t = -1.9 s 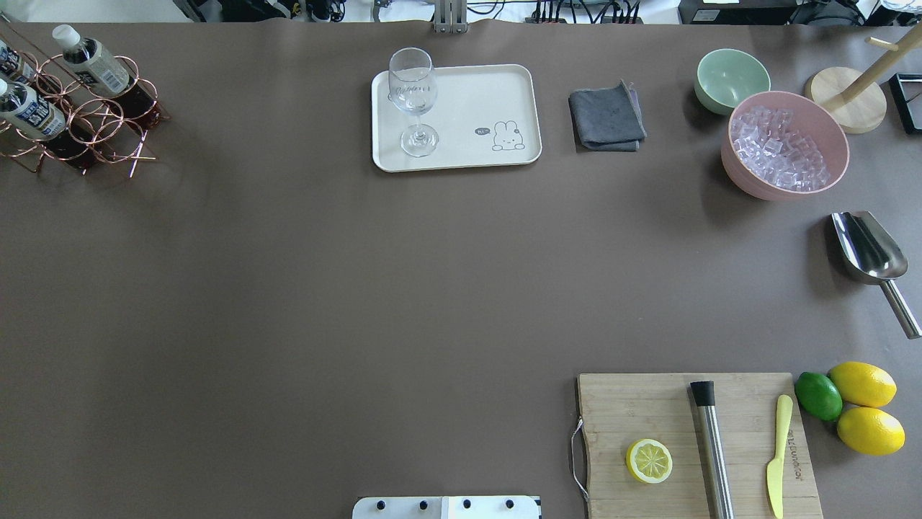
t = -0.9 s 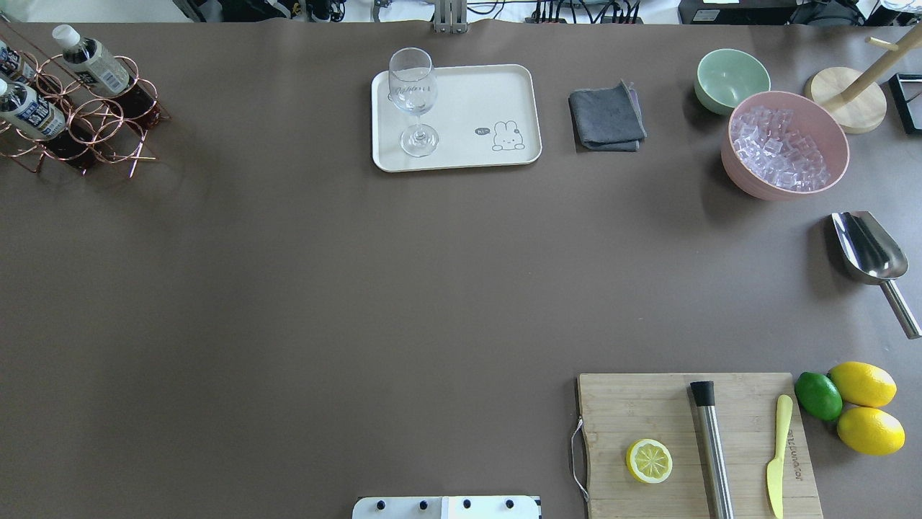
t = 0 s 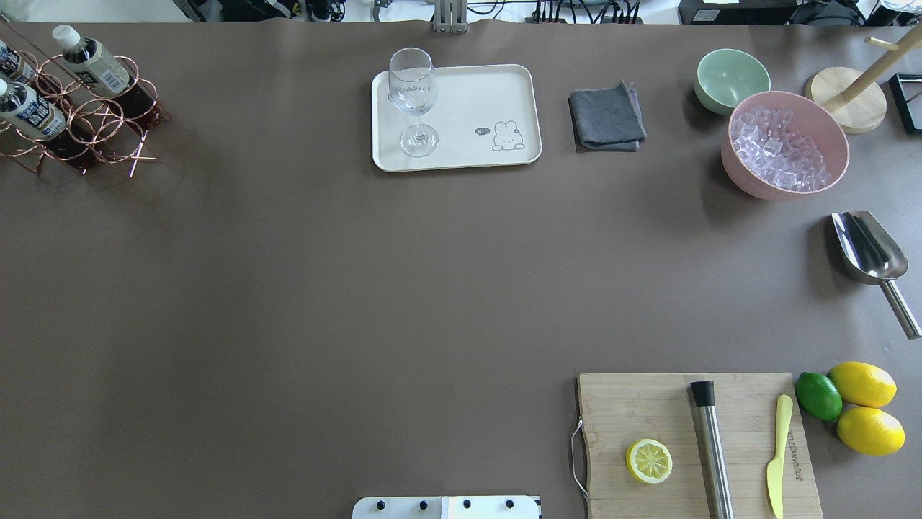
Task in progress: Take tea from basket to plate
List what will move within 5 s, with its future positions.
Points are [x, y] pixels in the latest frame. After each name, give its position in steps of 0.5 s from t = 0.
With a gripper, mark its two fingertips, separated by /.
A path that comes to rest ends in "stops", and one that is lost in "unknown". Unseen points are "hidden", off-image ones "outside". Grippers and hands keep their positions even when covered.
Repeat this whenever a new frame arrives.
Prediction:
copper wire basket: [60, 110] [60, 110] [60, 110] [60, 110] [60, 110] [60, 110] [60, 110] [60, 110] [60, 110] [51, 99] [89, 111]
tea bottle with white cap: [107, 76] [107, 76] [107, 76] [107, 76] [107, 76] [107, 76] [107, 76] [107, 76] [107, 76] [97, 62] [137, 68]
tea bottle with white cap: [43, 124] [43, 124] [43, 124] [43, 124] [43, 124] [43, 124] [43, 124] [43, 124] [43, 124] [31, 109] [71, 121]
tea bottle with white cap: [17, 76] [17, 76] [17, 76] [17, 76] [17, 76] [17, 76] [17, 76] [17, 76] [17, 76] [8, 66] [35, 80]
robot's right gripper: outside outside outside outside [918, 170]/outside [868, 160]/[911, 146] [814, 169]/[852, 149] [770, 172]/[807, 148] [737, 178]/[772, 149] stops

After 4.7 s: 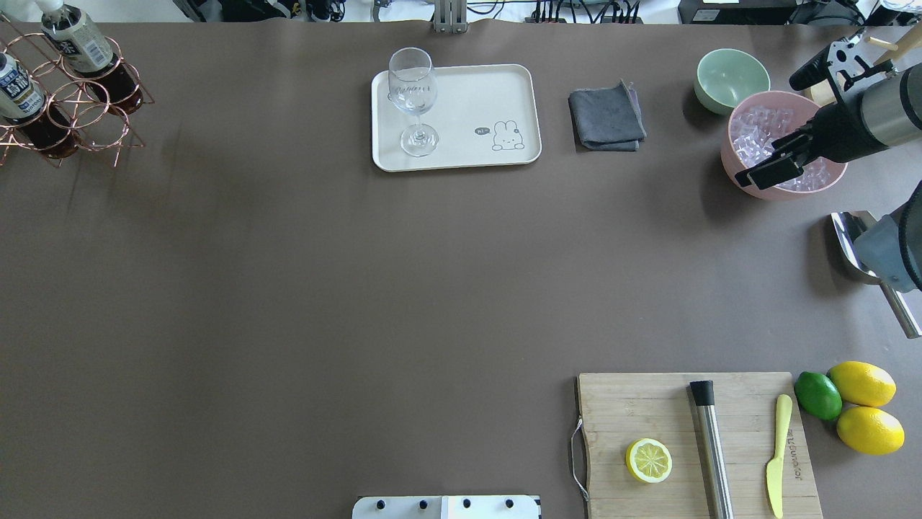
copper wire basket: [46, 92] [118, 123] [194, 157] [288, 204] [348, 230] [401, 280] [417, 269] [423, 276] stops
tea bottle with white cap: [91, 53] [167, 78] [248, 106] [344, 151] [407, 182] [461, 240] [476, 225] [479, 234] stops
tea bottle with white cap: [23, 99] [103, 136] [186, 176] [283, 221] [348, 249] [398, 300] [415, 285] [421, 294] stops
tea bottle with white cap: [3, 61] [57, 93] [118, 128] [213, 172] [282, 194] [341, 244] [359, 229] [364, 240] stops
robot's left gripper: outside outside [99, 77]/[99, 61] [222, 118]/[221, 102] [318, 165]/[317, 149] [385, 211]/[385, 195] [404, 219]/[404, 203] [411, 217]/[411, 202] stops
robot's right gripper: [740, 180]/[774, 150] [742, 181]/[776, 151] [745, 184]/[779, 153] [748, 186]/[781, 156] [748, 187]/[781, 156] [748, 186]/[782, 156] [749, 187]/[783, 157] [749, 186]/[783, 156] [746, 173]/[781, 144] [738, 162]/[773, 131] [707, 154]/[741, 122]

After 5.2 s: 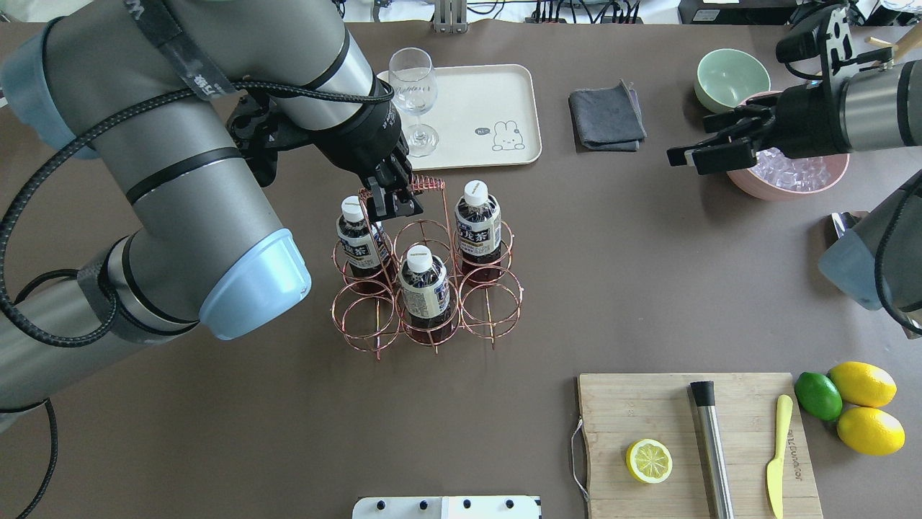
robot's left gripper: [416, 218]/[414, 203] [421, 226]/[419, 211] [423, 229]/[422, 214] [427, 234]/[425, 219] stops
robot's right gripper: [668, 156]/[701, 126] [569, 175]/[606, 144] [498, 212]/[539, 179] [481, 221]/[524, 189] [479, 210]/[522, 180] [467, 204]/[508, 177] [461, 214]/[497, 189] [465, 215]/[492, 196] [468, 215]/[493, 197] [477, 217]/[496, 203] [483, 214]/[500, 202]

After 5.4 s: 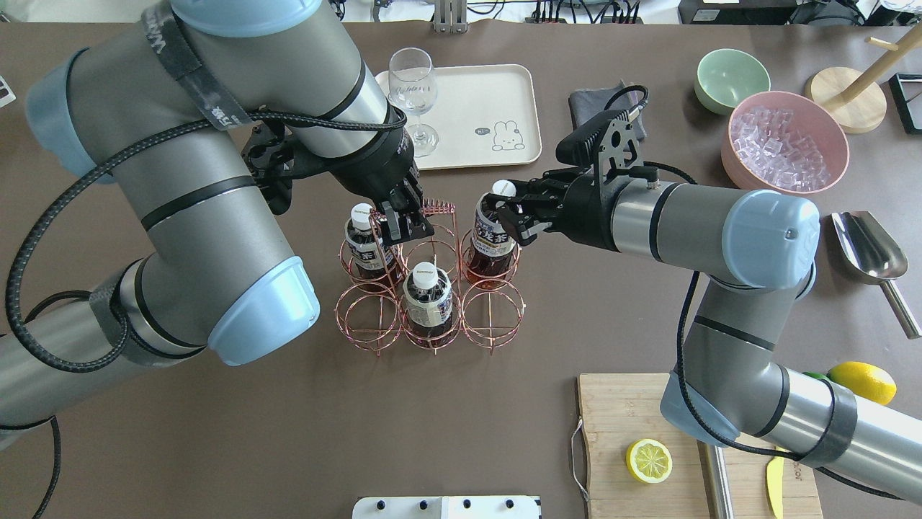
copper wire basket: [429, 287] [435, 282] [412, 254] [386, 226] [361, 197] [264, 167] [177, 130] [85, 102] [59, 77] [44, 70] [48, 73]
tea bottle with white cap: [494, 234] [505, 188] [525, 143] [545, 98] [566, 53] [531, 32] [502, 59] [499, 75] [498, 85] stops
tea bottle with white cap: [428, 306] [435, 294] [411, 268] [384, 241] [358, 214] [256, 187] [158, 147] [59, 113] [36, 90] [20, 81] [24, 82]
tea bottle with white cap: [372, 248] [366, 248] [343, 222] [318, 194] [293, 167] [197, 135] [113, 87] [25, 54] [10, 42] [0, 41] [1, 41]
robot's left gripper: [427, 240]/[425, 225] [427, 240]/[425, 225] [425, 240]/[424, 225] [401, 212]/[399, 197] [311, 137]/[310, 121] [182, 88]/[184, 72] [62, 46]/[67, 32] outside outside outside outside
robot's right gripper: [489, 200]/[505, 188] [514, 150]/[532, 138] [552, 76]/[571, 66] [579, 46]/[598, 37] [569, 1]/outside outside [500, 16]/[520, 10] [494, 36]/[514, 30] [493, 48]/[512, 43] [495, 54]/[514, 48] [496, 56]/[515, 50]

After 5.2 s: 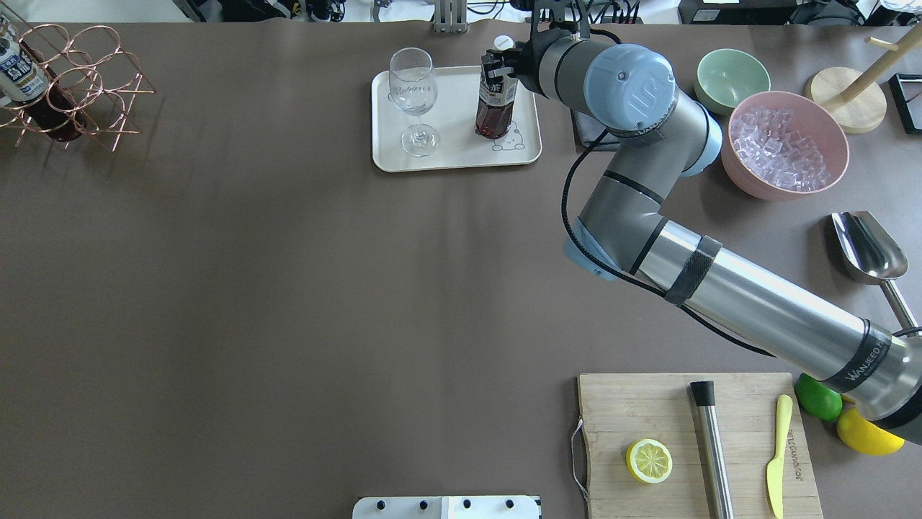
copper wire basket: [49, 75] [56, 79] [62, 83] [98, 95] stops
tea bottle with white cap: [26, 82] [33, 87] [41, 92] [84, 108] stops
tea bottle with white cap: [1, 42] [6, 45] [11, 47] [46, 56] stops
robot's right gripper: [494, 55]/[515, 49] [481, 59]/[533, 43] [494, 47]/[546, 31] [581, 62]/[628, 48] [690, 112]/[730, 101] [779, 142]/[824, 139] [834, 162]/[885, 165] [900, 173]/outside outside outside outside

